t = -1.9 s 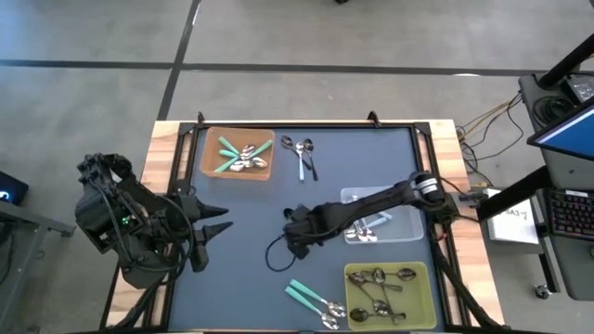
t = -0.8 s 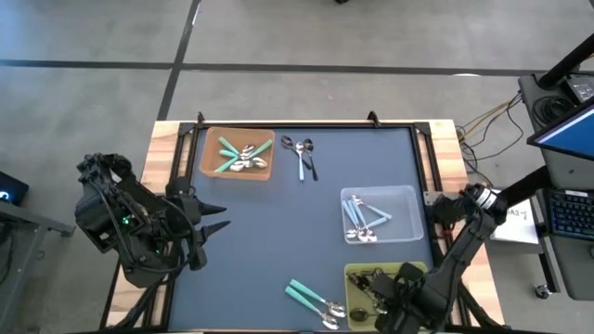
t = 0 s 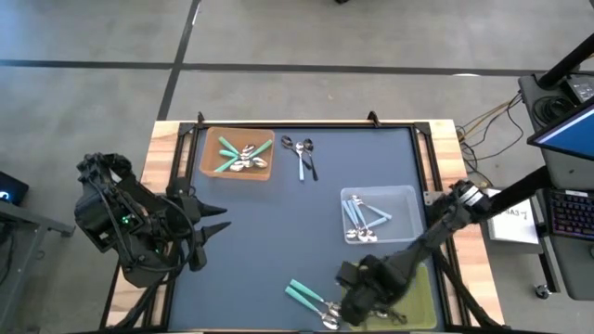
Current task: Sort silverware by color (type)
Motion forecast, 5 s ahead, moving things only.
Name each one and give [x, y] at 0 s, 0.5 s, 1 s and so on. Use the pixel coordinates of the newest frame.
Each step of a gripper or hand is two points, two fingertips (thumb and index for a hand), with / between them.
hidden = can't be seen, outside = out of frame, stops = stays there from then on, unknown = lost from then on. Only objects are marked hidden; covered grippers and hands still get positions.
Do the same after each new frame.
green-handled spoon: [318, 298] [318, 298] [318, 298] [318, 298] [318, 298] [318, 295] [320, 292] [310, 263] [298, 227] [293, 191] [283, 191]
robot's left gripper: [227, 212]/[230, 222] [224, 214]/[226, 224] [224, 215]/[226, 225] [223, 214]/[225, 224] [222, 212]/[224, 223] [220, 210]/[222, 221] [220, 210]/[222, 221] [223, 211]/[225, 221] [238, 222]/[243, 230] [252, 199]/[258, 204] [262, 190]/[268, 196]
robot's right gripper: [351, 297]/[354, 291] [326, 300]/[329, 294] [324, 301]/[327, 295] [317, 301]/[319, 295] [317, 297]/[319, 291] [316, 297]/[318, 291] [318, 293]/[319, 292] [309, 273]/[309, 272] [302, 226]/[302, 225] [290, 191]/[291, 190] [283, 191]/[284, 189]

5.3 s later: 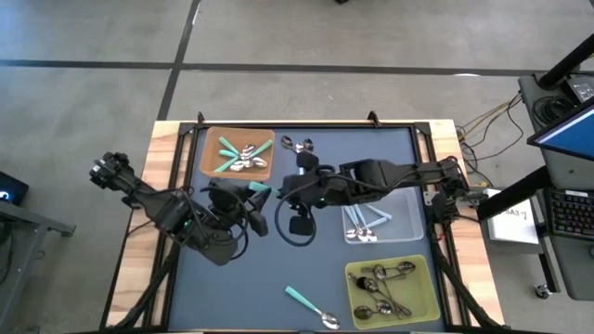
green-handled spoon: [279, 193] [281, 193] [254, 160] [243, 150] [240, 146] [241, 146] [240, 142] [246, 147] [246, 148] [247, 159] [245, 161]
robot's left gripper: [264, 183]/[270, 187] [268, 182]/[270, 183] [260, 151]/[262, 152] [252, 127]/[254, 128] [250, 125]/[251, 125] [252, 125]/[253, 126] [238, 128]/[240, 128] [236, 139]/[237, 139] [229, 136]/[234, 136] [211, 118]/[221, 120] [224, 122]/[233, 124]
robot's right gripper: [280, 194]/[281, 192] [280, 194]/[281, 192] [304, 188]/[306, 175] [311, 162]/[315, 152] [312, 141]/[318, 132] [313, 148]/[320, 141] [318, 152]/[325, 145] [317, 151]/[323, 144] [318, 151]/[324, 144] [313, 159]/[321, 154] [310, 158]/[318, 155]

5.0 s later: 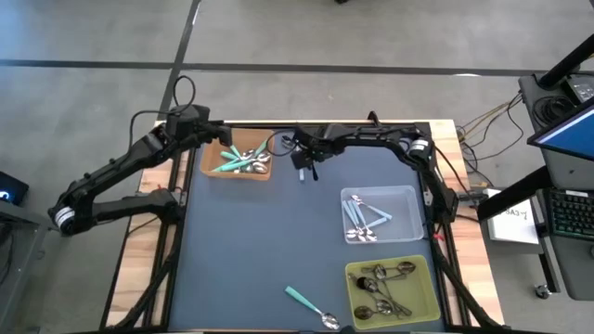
dark metal spoon: [311, 157] [311, 157] [316, 157] [322, 158] [352, 215] [383, 279] [383, 286] stops
robot's left gripper: [224, 122]/[233, 124] [220, 116]/[228, 118] [220, 116]/[227, 118] [223, 111]/[230, 113] [230, 120]/[236, 121] [236, 127]/[241, 128] [238, 129]/[243, 130] [253, 144]/[258, 145] [267, 165]/[271, 170] [266, 160]/[271, 165] [252, 139]/[257, 145]
robot's right gripper: [310, 158]/[318, 155] [313, 158]/[317, 156] [315, 155]/[315, 155] [316, 150]/[316, 150] [347, 211]/[347, 211] [386, 284]/[386, 284] [384, 287]/[385, 284] [375, 262]/[378, 255] [353, 211]/[356, 207] [318, 169]/[322, 167] [296, 163]/[302, 161]

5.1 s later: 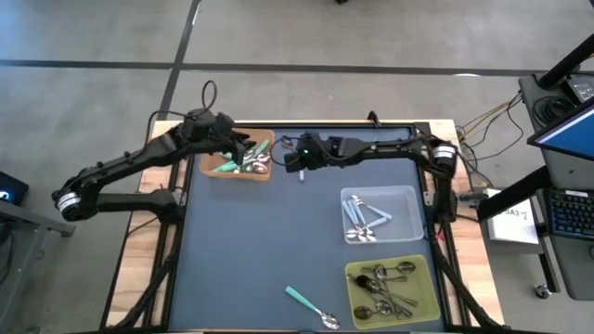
blue-handled spoon: [301, 161] [301, 161] [301, 160] [303, 160] hidden [373, 221] [383, 219] stops
robot's left gripper: [250, 137]/[256, 143] [243, 130]/[248, 135] [241, 131]/[247, 136] [240, 132]/[247, 137] [239, 135]/[245, 140] [249, 144]/[252, 152] [256, 148]/[259, 154] [271, 159]/[271, 168] [277, 157]/[275, 165] [288, 153]/[287, 157] [291, 155]/[290, 159]
robot's right gripper: [296, 161]/[302, 160] [298, 163]/[304, 162] [301, 166]/[305, 165] [303, 163]/[304, 163] [345, 190]/[345, 189] [374, 219]/[375, 218] [387, 222]/[390, 218] [386, 217]/[390, 210] stops

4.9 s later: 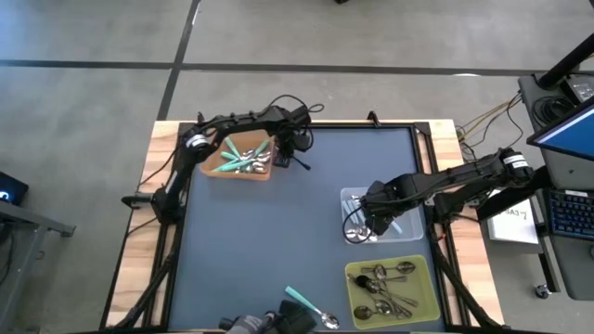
dark metal spoon: [291, 155] [293, 156] [311, 150] [335, 158] [340, 156] [342, 147] [346, 146] [347, 148] [349, 148] stops
robot's left gripper: [292, 153]/[291, 157] [290, 158]/[290, 158] [307, 155]/[307, 155] [333, 159]/[333, 159] [337, 156]/[337, 156] [341, 148]/[341, 148] [344, 149]/[344, 149] [345, 148]/[345, 148] [349, 152]/[349, 152] [348, 146]/[348, 146] [353, 149]/[353, 149]
robot's right gripper: [383, 214]/[388, 208] [383, 214]/[388, 208] [381, 208]/[386, 203] [357, 176]/[363, 174] [358, 164]/[362, 165] [363, 147]/[366, 149] [364, 136]/[367, 139] [364, 136]/[366, 138] [363, 136]/[365, 138] [362, 137]/[364, 139] [359, 133]/[362, 135]

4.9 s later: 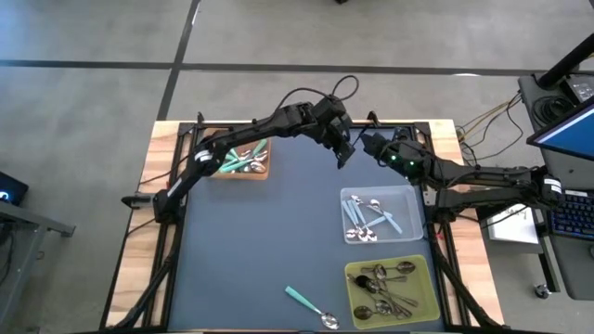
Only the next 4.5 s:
dark metal spoon: [353, 146] [351, 160] [352, 163] [353, 163] [353, 163] [353, 163] [353, 163] [353, 163] [355, 159] [357, 155]
person's hand: outside outside outside outside outside outside [94, 148]/[90, 160] [91, 114]/[84, 125] outside outside
robot's left gripper: [351, 148]/[352, 148] [353, 146]/[353, 146] [346, 150]/[346, 150] [331, 160]/[331, 160] [318, 157]/[318, 157] [305, 164]/[305, 164] [304, 151]/[304, 151] [302, 145]/[302, 145] [300, 150]/[300, 150] [296, 160]/[296, 160]
robot's right gripper: [360, 133]/[362, 134] [359, 134]/[361, 135] [362, 139]/[364, 140] [368, 154]/[372, 154] [378, 156]/[382, 154] [372, 160]/[373, 155] [362, 160]/[362, 156] [358, 161]/[358, 157] [359, 161]/[359, 160] [366, 159]/[366, 159]

